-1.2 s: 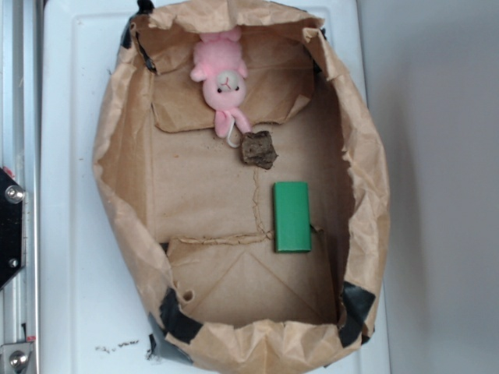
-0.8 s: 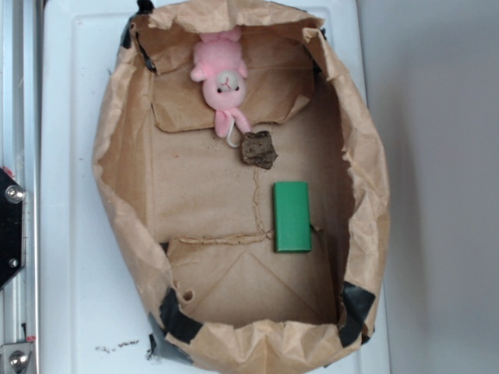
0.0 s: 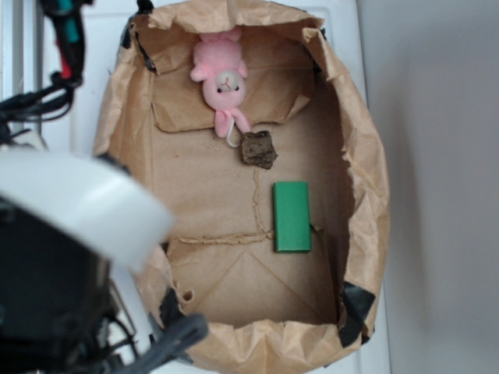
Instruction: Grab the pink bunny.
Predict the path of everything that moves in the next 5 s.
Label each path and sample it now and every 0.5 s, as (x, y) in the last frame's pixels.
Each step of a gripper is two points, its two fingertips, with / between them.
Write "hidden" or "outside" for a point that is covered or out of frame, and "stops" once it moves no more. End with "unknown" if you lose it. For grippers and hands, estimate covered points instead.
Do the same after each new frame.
black robot gripper: outside outside outside (213, 125)/(260, 215) (232, 108)/(274, 181) (246, 90)/(283, 153) (243, 87)/(281, 151) (242, 91)/(281, 147) (236, 101)/(279, 133) (232, 101)/(273, 125) (212, 105)/(257, 115)

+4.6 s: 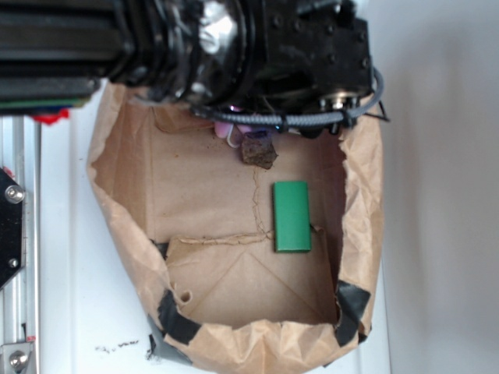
pink plush bunny: (221, 79) (221, 79) (221, 79) (221, 79) (223, 78) (224, 78) (224, 78) (221, 86) (217, 100) (213, 114) (218, 120)
black robot gripper: (232, 101)/(271, 123) (207, 106)/(254, 113) (182, 118)/(233, 115) (201, 107)/(251, 100) (211, 94)/(258, 90) (208, 95)/(253, 92) (207, 101)/(244, 97) (204, 104)/(235, 108) (192, 111)/(221, 126) (180, 117)/(207, 144) (180, 119)/(204, 151)

